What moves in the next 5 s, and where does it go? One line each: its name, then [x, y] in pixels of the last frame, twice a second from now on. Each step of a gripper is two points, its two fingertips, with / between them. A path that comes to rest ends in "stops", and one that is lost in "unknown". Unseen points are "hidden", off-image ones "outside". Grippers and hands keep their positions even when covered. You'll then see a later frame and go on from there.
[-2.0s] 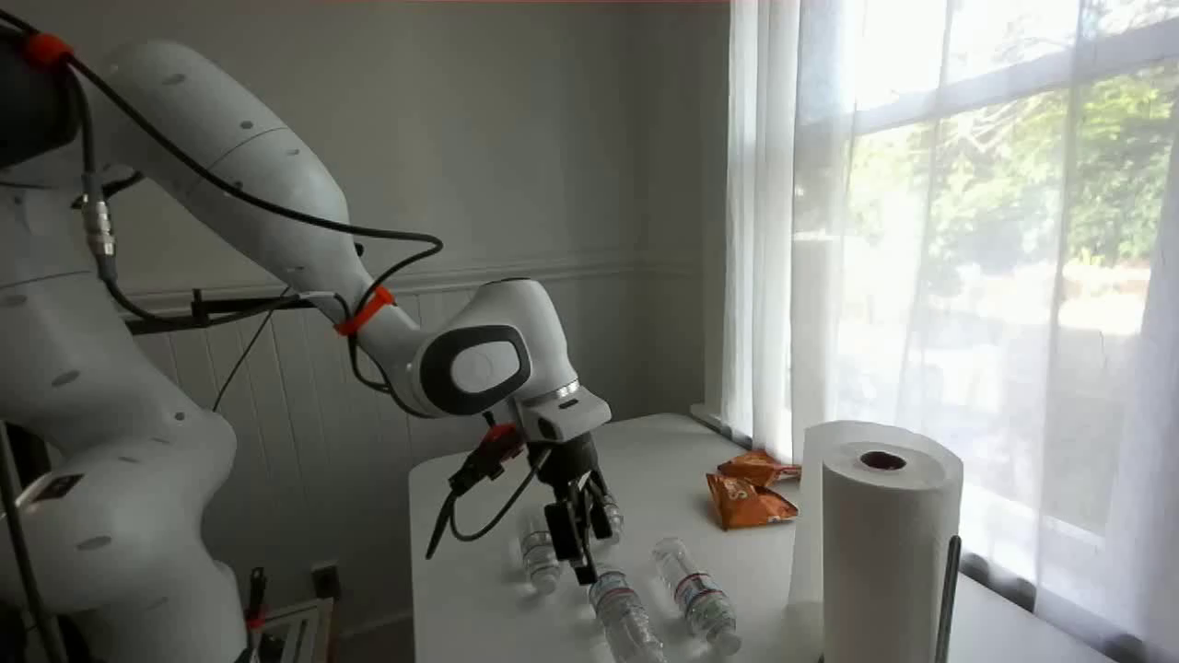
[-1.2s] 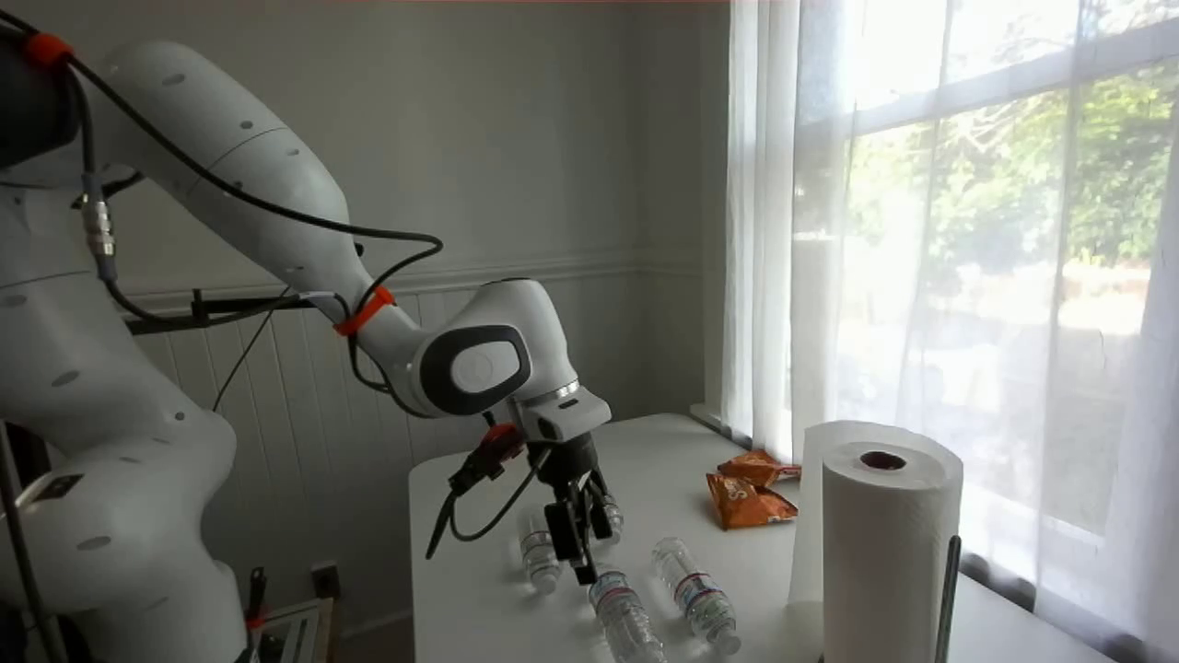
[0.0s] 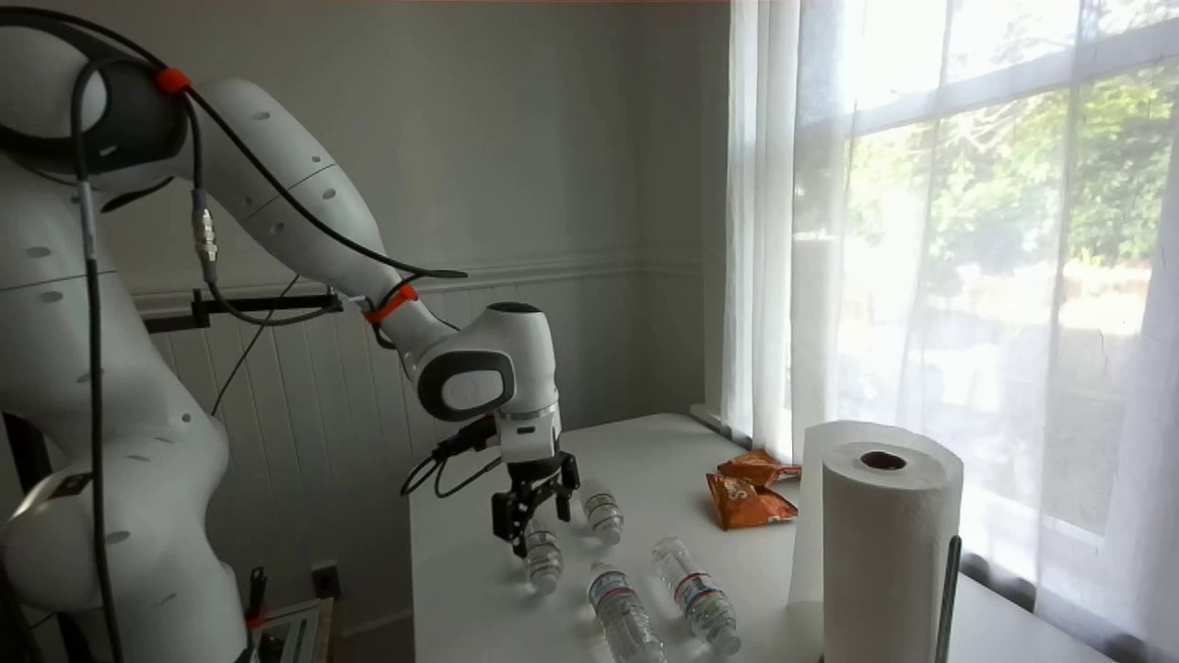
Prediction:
clear plastic water bottle: [540, 552] [540, 552] [540, 552] [540, 552] [540, 552] [544, 552] [548, 553] [541, 553] [521, 546] [516, 546] [527, 552]
gripper: [523, 553]/[563, 521] [521, 556]/[562, 524] [512, 553]/[557, 525] [513, 568]/[561, 542] [518, 571]/[566, 547] [532, 574]/[565, 558] [538, 571]/[563, 560] [533, 572]/[559, 561] [507, 565]/[535, 556] [511, 548]/[539, 539] [531, 547]/[559, 537]

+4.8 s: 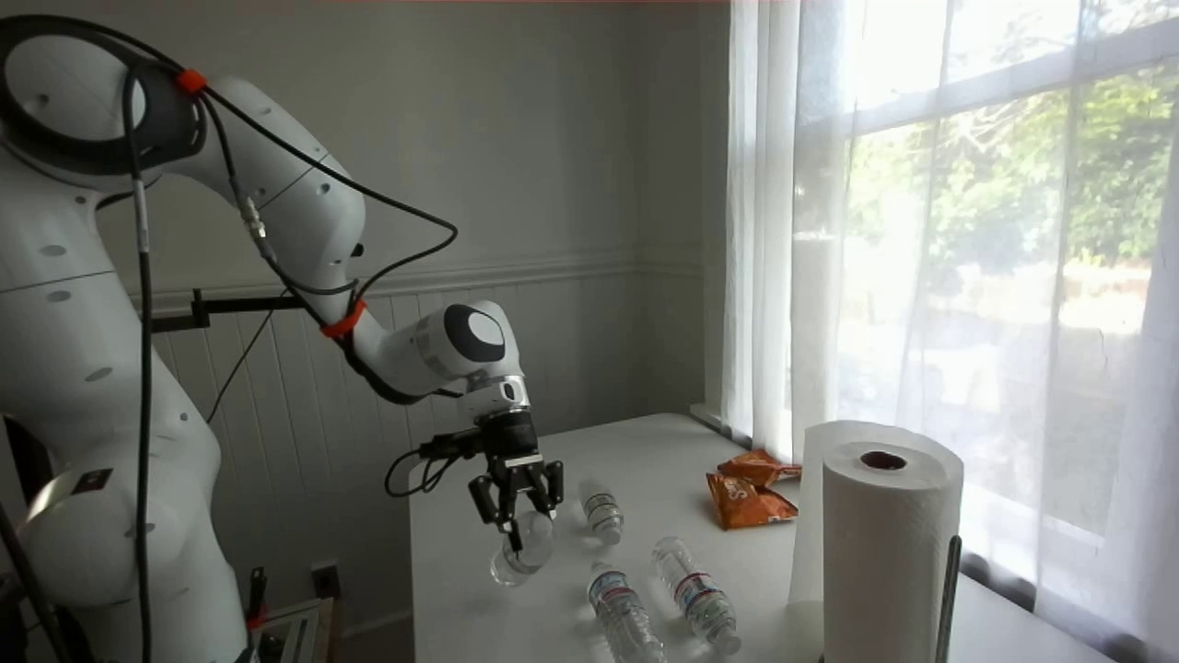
clear plastic water bottle: [523, 549] [534, 557] [543, 566] [537, 584] [553, 591] stops
gripper: [522, 548]/[551, 539] [544, 546]/[571, 535] [544, 556]/[572, 545] [533, 566]/[563, 558] [548, 567]/[577, 557] [556, 563]/[584, 553] [551, 564]/[583, 552] [539, 554]/[592, 535] [535, 528]/[585, 509] [551, 501]/[593, 477] [559, 499]/[598, 474]

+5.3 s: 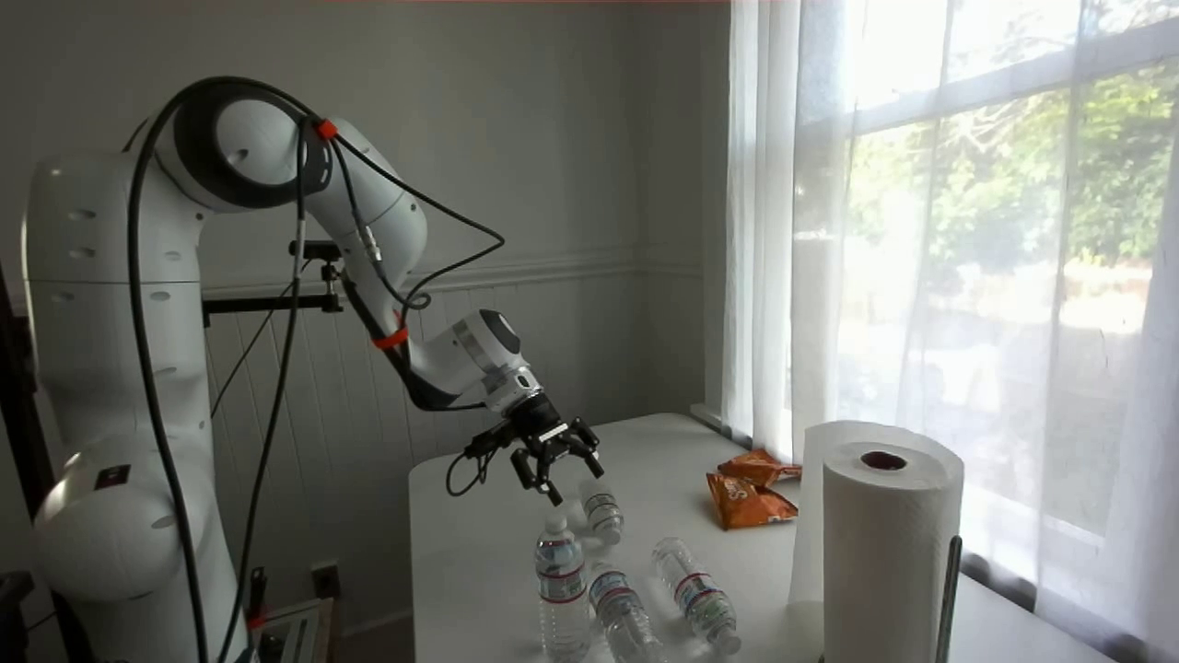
gripper: [562, 501]/[600, 474] [576, 512]/[613, 484] [579, 514]/[618, 490] [584, 523]/[624, 501] [582, 529]/[622, 510] [595, 524]/[619, 513] [602, 522]/[623, 511] [605, 516]/[624, 504] [606, 498]/[624, 485] [612, 483]/[627, 470] [617, 482]/[629, 470]

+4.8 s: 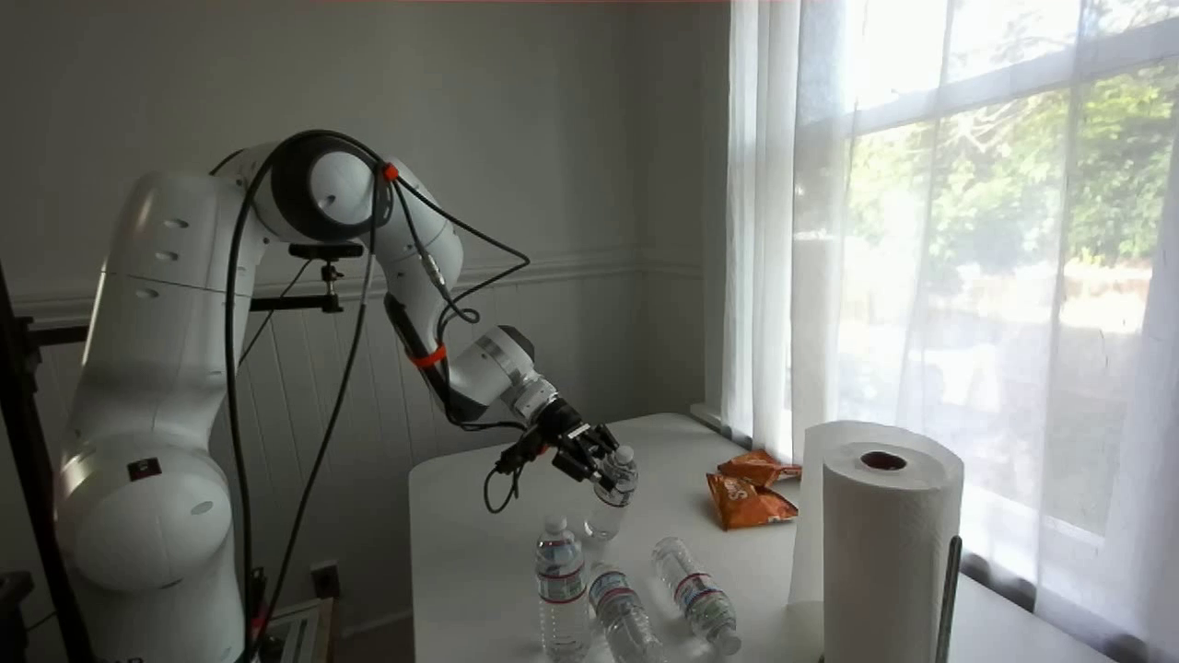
gripper: [614, 485]/[627, 473] [622, 476]/[633, 465] [624, 477]/[633, 468] [624, 475]/[632, 467] [622, 480]/[633, 467] [621, 468]/[642, 447] [618, 456]/[645, 433] [626, 435]/[655, 408] [639, 435]/[670, 402] [641, 437]/[672, 404] [651, 451]/[688, 418]

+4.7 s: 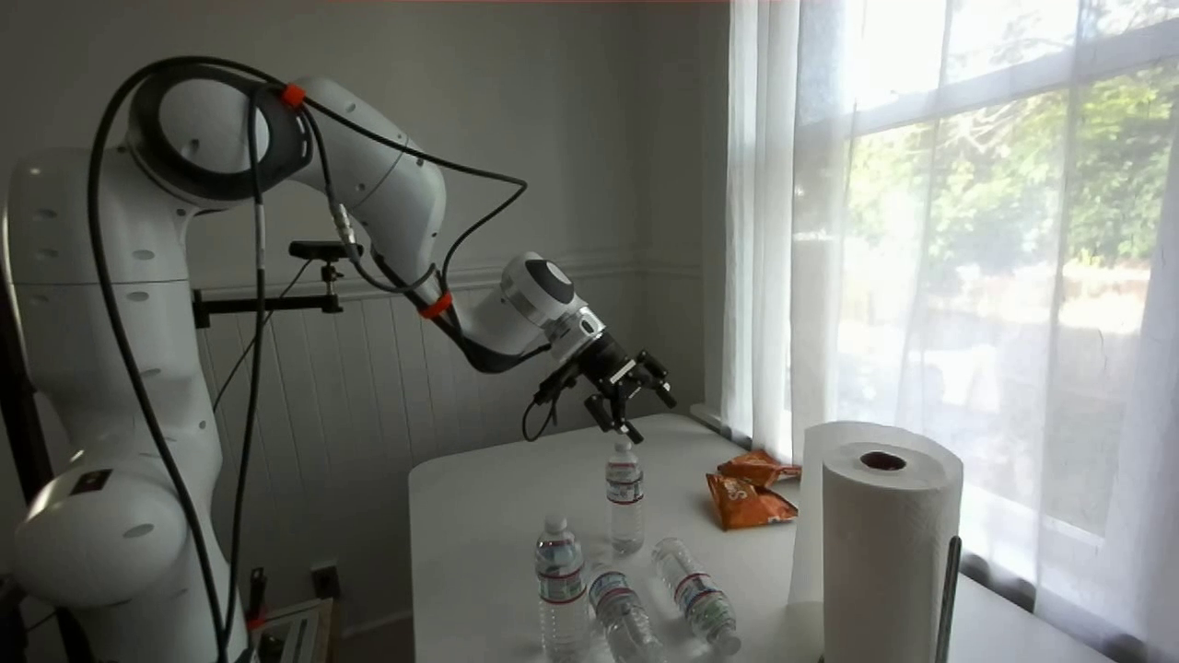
gripper: [642, 439]/[673, 405] [654, 461]/[694, 428] [662, 499]/[710, 468] [660, 516]/[712, 488] [665, 534]/[715, 504] [669, 562]/[716, 530] [678, 581]/[726, 549] [689, 599]/[736, 568] [692, 613]/[739, 585] [699, 623]/[732, 604] [710, 614]/[733, 600]

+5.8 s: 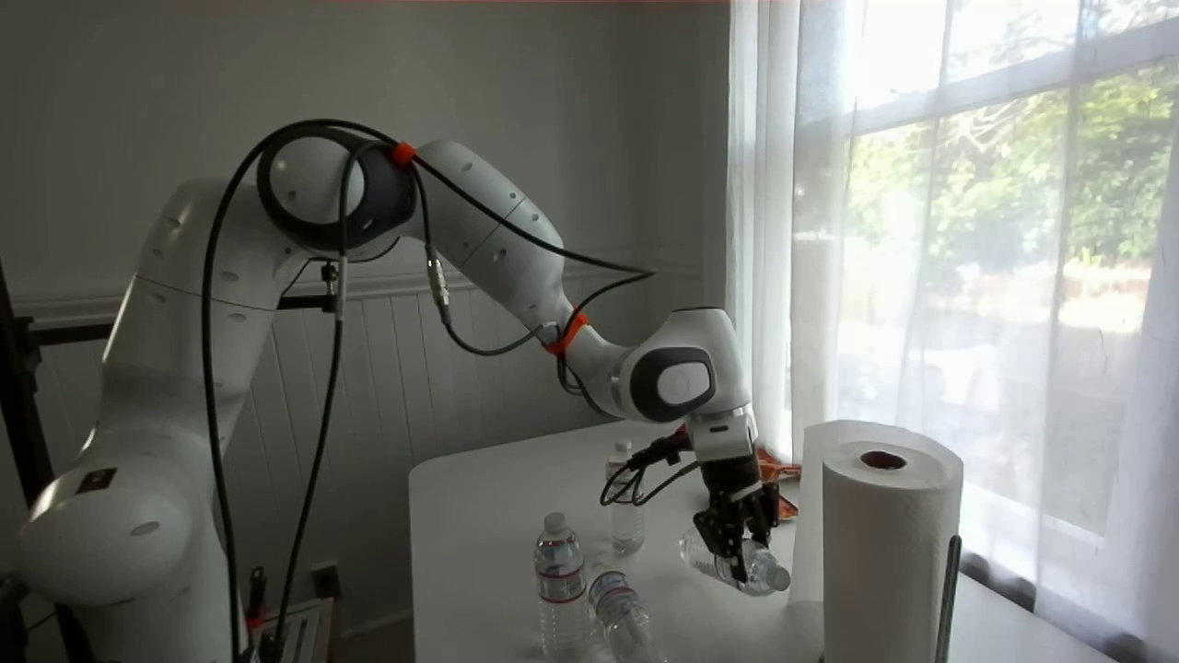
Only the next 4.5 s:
clear plastic water bottle: [733, 562] [739, 553] [740, 544] [735, 539] [745, 556] [750, 568] [754, 579] [758, 585] [764, 591] [770, 597]
gripper: [741, 579]/[763, 564] [753, 563]/[775, 550] [748, 527]/[768, 516] [737, 518]/[756, 508] [746, 532]/[766, 522] [748, 537]/[768, 528] [753, 552]/[772, 541] [752, 554]/[770, 543] [764, 561]/[782, 550] [767, 574]/[789, 562]

